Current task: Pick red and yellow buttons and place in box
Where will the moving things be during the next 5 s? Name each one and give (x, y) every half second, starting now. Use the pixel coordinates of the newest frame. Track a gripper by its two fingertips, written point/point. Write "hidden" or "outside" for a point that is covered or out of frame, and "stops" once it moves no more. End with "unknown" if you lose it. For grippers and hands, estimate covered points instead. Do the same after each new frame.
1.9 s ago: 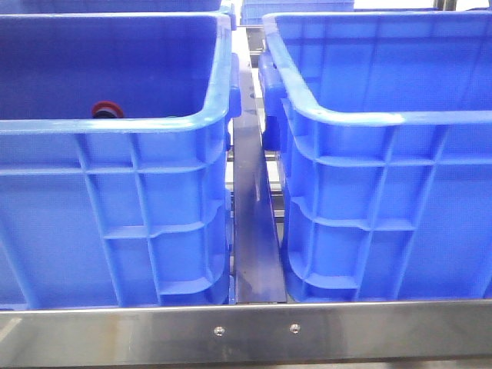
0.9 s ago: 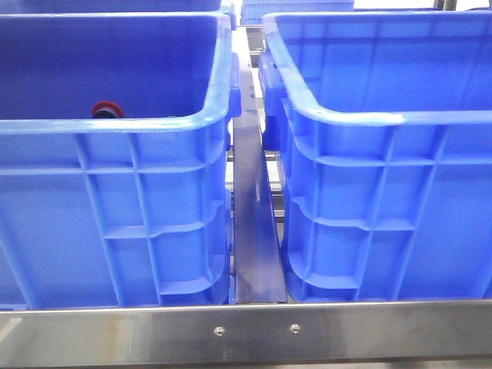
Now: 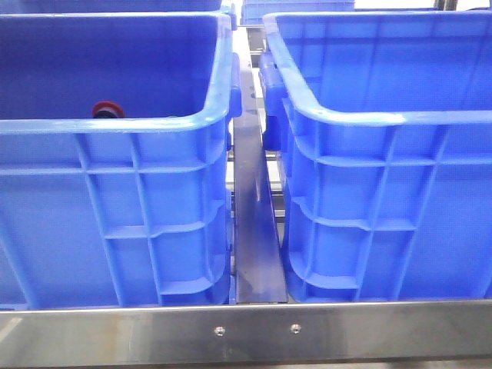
red push button: (106, 118) (106, 118) (106, 118) (106, 118) (106, 118) (106, 118) hidden (111, 41) hidden hidden hidden
left gripper: outside outside (65, 91)/(137, 87) (79, 123)/(145, 123) (83, 134)/(144, 133) (83, 142)/(138, 141) (83, 141)/(116, 139) (101, 66)/(130, 68) outside outside outside

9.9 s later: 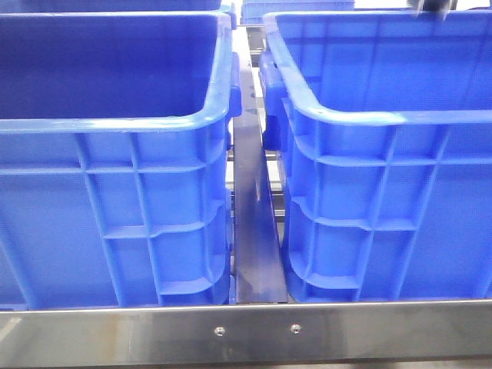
red push button: (432, 2) (406, 86) (391, 102) (393, 109) (395, 112) hidden (397, 112) stops
right gripper: outside (391, 69)/(421, 68) (375, 90)/(406, 89) (376, 98)/(407, 97) (376, 104)/(413, 104) (376, 100)/(430, 100) (381, 75)/(441, 76) outside outside outside outside

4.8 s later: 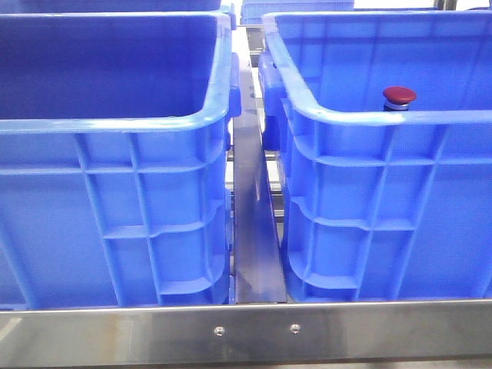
yellow push button: hidden hidden hidden hidden hidden (35, 117) (15, 12) hidden hidden hidden hidden
left gripper: outside outside (0, 127)/(45, 132) (0, 153)/(53, 156) (5, 156)/(47, 157) (8, 125)/(37, 127) (6, 15)/(37, 17) outside outside outside outside

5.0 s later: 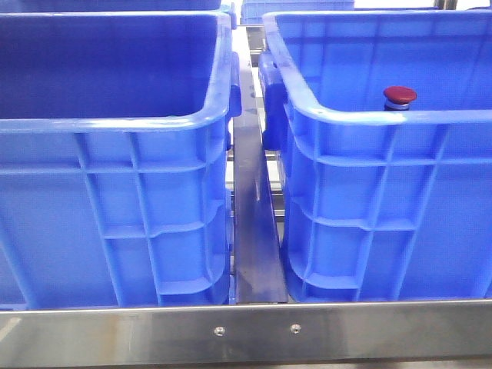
yellow push button: hidden hidden hidden hidden hidden (476, 28) (482, 91) (476, 102) (479, 111) hidden (480, 111)
right gripper: outside outside outside outside outside outside (463, 93)/(490, 92) (457, 91)/(490, 91) (456, 102)/(490, 101) (457, 105)/(490, 105) (453, 57)/(490, 58)

